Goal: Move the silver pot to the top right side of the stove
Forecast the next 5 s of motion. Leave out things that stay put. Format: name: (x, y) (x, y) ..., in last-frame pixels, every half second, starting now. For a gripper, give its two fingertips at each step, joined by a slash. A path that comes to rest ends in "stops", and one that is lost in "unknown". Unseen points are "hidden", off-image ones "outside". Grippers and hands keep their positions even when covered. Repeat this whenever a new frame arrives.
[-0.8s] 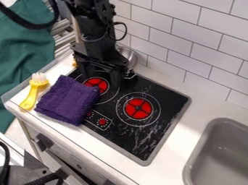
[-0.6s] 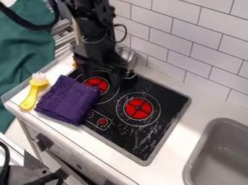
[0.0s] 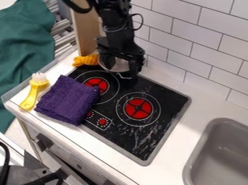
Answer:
silver pot: (119, 60) (119, 60) (119, 60) (119, 60) (117, 60) (121, 63) (124, 66) (127, 69) (154, 77) (174, 90) (165, 97)
black robot gripper: (109, 69)/(134, 78) (126, 53)/(149, 61) (124, 61)/(144, 69) (120, 70)/(139, 77) (124, 70)/(138, 75) (130, 72)/(141, 76) (136, 74)/(144, 77) (143, 75)/(148, 78) (169, 85)/(174, 88) (190, 100)/(195, 104) (181, 103)/(187, 106)

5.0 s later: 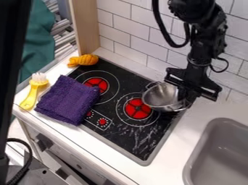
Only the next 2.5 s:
black robot gripper: (181, 103)/(187, 106) (179, 104)/(188, 107) (167, 109)/(188, 116) (159, 99)/(188, 108) (153, 81)/(184, 93) (148, 67)/(181, 80)

